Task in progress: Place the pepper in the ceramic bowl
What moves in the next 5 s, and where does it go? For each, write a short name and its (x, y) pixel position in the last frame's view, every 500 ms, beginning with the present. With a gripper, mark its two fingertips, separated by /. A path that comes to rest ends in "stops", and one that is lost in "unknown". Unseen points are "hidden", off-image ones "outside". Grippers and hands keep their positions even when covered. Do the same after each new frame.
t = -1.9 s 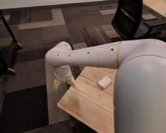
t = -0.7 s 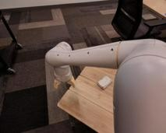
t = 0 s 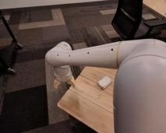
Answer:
robot's right gripper: (59, 87)/(75, 85) (59, 87)/(75, 85) (59, 87)/(75, 85) (59, 87)/(75, 85) (68, 87)/(85, 85) (87, 89)/(103, 86) (87, 89)/(103, 86) (97, 91)/(112, 87) (113, 95)/(128, 90) (114, 98)/(130, 93) (124, 106)/(139, 101)

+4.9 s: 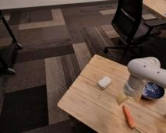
orange pepper: (129, 117) (129, 117) (129, 117) (129, 117) (129, 117) (129, 117) (129, 117) (129, 116) (133, 103) (147, 83) (150, 81)
robot's right gripper: (122, 105)/(137, 100) (126, 111)/(140, 104) (125, 119)/(140, 111) (124, 122)/(138, 114) (124, 123)/(138, 115) (125, 123)/(139, 116) (126, 124)/(139, 118) (131, 119)/(132, 119) (141, 96)/(142, 96) (150, 86)/(151, 86) (154, 83)/(155, 82)

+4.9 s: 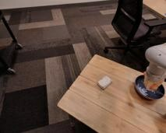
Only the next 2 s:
robot's right gripper: (153, 83)/(155, 83) (153, 82)/(154, 82) (151, 85)/(152, 85) (150, 88)/(153, 88) (150, 88)/(153, 87)

